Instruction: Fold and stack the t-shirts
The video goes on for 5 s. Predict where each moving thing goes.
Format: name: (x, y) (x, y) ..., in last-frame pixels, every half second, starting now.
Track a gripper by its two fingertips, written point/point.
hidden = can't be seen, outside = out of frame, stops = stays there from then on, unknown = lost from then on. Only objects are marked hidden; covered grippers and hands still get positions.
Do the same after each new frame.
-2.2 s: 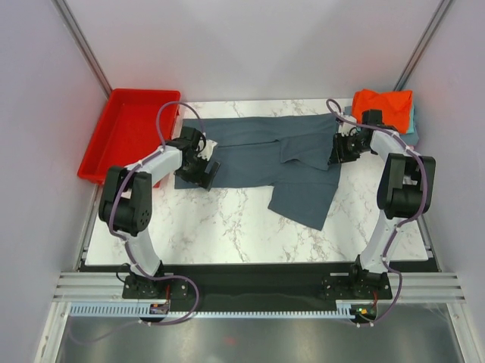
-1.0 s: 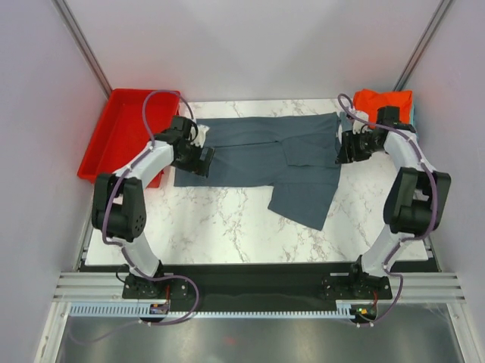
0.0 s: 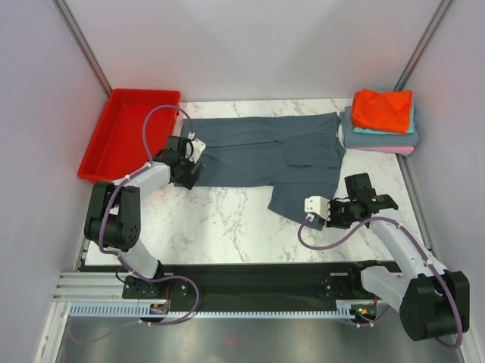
robot's left gripper: (171, 170)/(190, 182) (170, 159)/(189, 171) (169, 160)/(189, 171) (167, 163)/(187, 173) (167, 182)/(187, 185) (169, 187)/(182, 188) (176, 188)/(176, 188) (173, 187)/(186, 189) (177, 184)/(182, 185) (178, 187)/(178, 187) (176, 175)/(176, 175)
robot's right gripper: (325, 223)/(325, 216) (315, 236)/(314, 229) (317, 233)/(316, 226) (316, 228)/(316, 228) (317, 225)/(317, 225) (317, 223)/(317, 223) (317, 223)/(317, 223) (317, 223)/(317, 223) (316, 222)/(316, 222) (317, 219)/(317, 219) (323, 186)/(323, 186)

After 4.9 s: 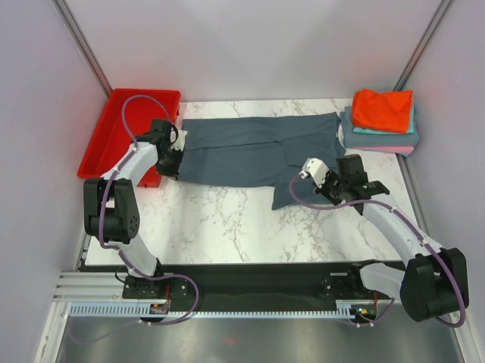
slate blue t-shirt: (265, 155) (262, 148) (262, 145) (261, 142) (261, 139) (261, 138) stops
robot's left gripper: (176, 178)/(176, 178) (177, 160)/(177, 160) (180, 145)/(180, 145) (181, 136)/(181, 136) (179, 136)/(186, 137) (182, 138)/(192, 140) (186, 137)/(186, 137) (182, 136)/(182, 136) (178, 132)/(178, 132) (179, 121)/(196, 126) (195, 139)/(209, 144)
robot's right gripper: (322, 193)/(322, 193) (326, 148)/(326, 148) (329, 110)/(329, 110) (321, 104)/(321, 104) (321, 99)/(321, 99) (319, 100)/(319, 100) (317, 101)/(317, 101) (317, 101)/(317, 101) (315, 104)/(315, 104) (309, 106)/(320, 100) (292, 128)/(300, 126)

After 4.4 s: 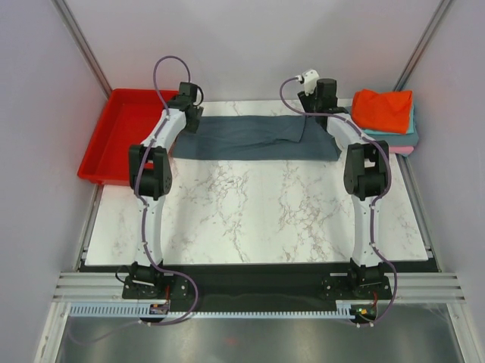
robot's left gripper: (176, 126)/(190, 130) (194, 133)/(208, 138) (197, 147)/(211, 151) (197, 147)/(211, 151) (198, 147)/(211, 151) (197, 145)/(212, 151) (193, 134)/(210, 141) (198, 146)/(214, 152) (199, 149)/(214, 155) (199, 147)/(215, 154) (203, 132)/(222, 134)
robot's right gripper: (309, 106)/(320, 100) (296, 120)/(305, 117) (292, 141)/(299, 140) (292, 145)/(298, 144) (295, 129)/(295, 129) (287, 118)/(297, 116) (297, 123)/(305, 122) (292, 127)/(300, 126) (283, 109)/(292, 108) (292, 95)/(302, 95) (287, 125)/(293, 129)

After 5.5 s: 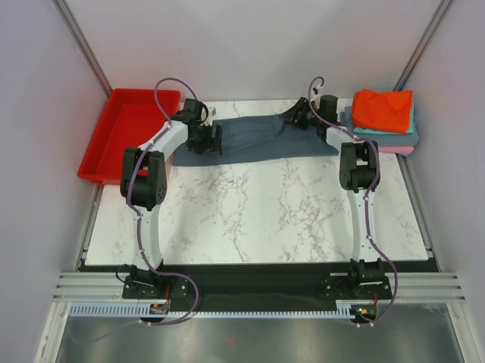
slate blue t-shirt: (257, 138) (254, 138) (255, 138) (256, 139) (259, 144) (262, 148) (262, 148) (261, 148) stops
robot's left gripper: (203, 152)/(222, 153) (207, 155)/(227, 159) (191, 138)/(212, 140) (187, 147)/(207, 148) (186, 155)/(206, 157) (197, 177)/(217, 181) (193, 151)/(215, 156) (182, 143)/(201, 148) (183, 146)/(201, 151) (189, 153)/(195, 155) (193, 163)/(193, 163)
robot's right gripper: (279, 118)/(285, 122) (266, 117)/(274, 121) (308, 95)/(316, 99) (307, 128)/(318, 130) (314, 137)/(326, 137) (320, 135)/(333, 134) (323, 130)/(337, 131) (322, 141)/(334, 145) (321, 142)/(332, 147) (321, 138)/(328, 141) (325, 138)/(325, 138)

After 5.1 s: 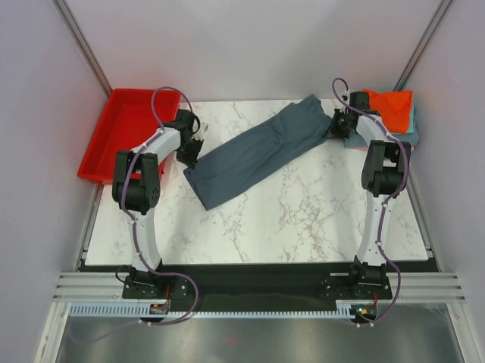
slate blue t-shirt: (260, 152) (264, 163) (262, 175) (262, 175) (262, 175) (262, 175) (262, 175) (262, 175) (262, 175) (262, 171) (263, 158)
robot's left gripper: (194, 167)/(194, 167) (213, 199)/(213, 199) (230, 227)/(230, 227) (236, 231)/(236, 231) (236, 203)/(248, 217) (216, 197)/(233, 203) (216, 237)/(232, 232) (222, 236)/(235, 230) (225, 237)/(233, 234) (230, 236)/(230, 236) (228, 194)/(228, 194)
robot's right gripper: (325, 137)/(325, 137) (309, 123)/(310, 123) (292, 123)/(292, 123) (286, 121)/(287, 121) (307, 132)/(315, 136) (304, 190)/(311, 197) (296, 222)/(305, 230) (289, 233)/(298, 241) (287, 239)/(293, 244) (290, 238)/(290, 238) (299, 193)/(299, 193)

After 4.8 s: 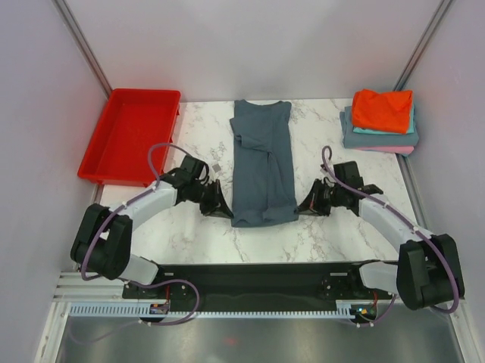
slate blue t-shirt: (263, 164) (263, 150) (263, 144) (263, 144) (263, 144) (263, 144) (264, 144) (266, 145) (269, 150) stops
robot's left gripper: (232, 216)/(232, 216) (230, 168)/(230, 168) (234, 139)/(234, 139) (218, 144)/(231, 137) (221, 179)/(233, 169) (234, 185)/(245, 175) (238, 184)/(245, 178) (239, 181)/(246, 176) (236, 194)/(246, 187) (246, 197)/(256, 190) (253, 194)/(254, 194)
robot's right gripper: (295, 212)/(295, 212) (298, 179)/(298, 179) (294, 143)/(294, 143) (301, 137)/(310, 142) (293, 182)/(300, 190) (286, 181)/(293, 189) (290, 182)/(291, 184) (294, 169)/(294, 169) (295, 171)/(295, 171) (295, 177)/(295, 177) (296, 180)/(296, 180)

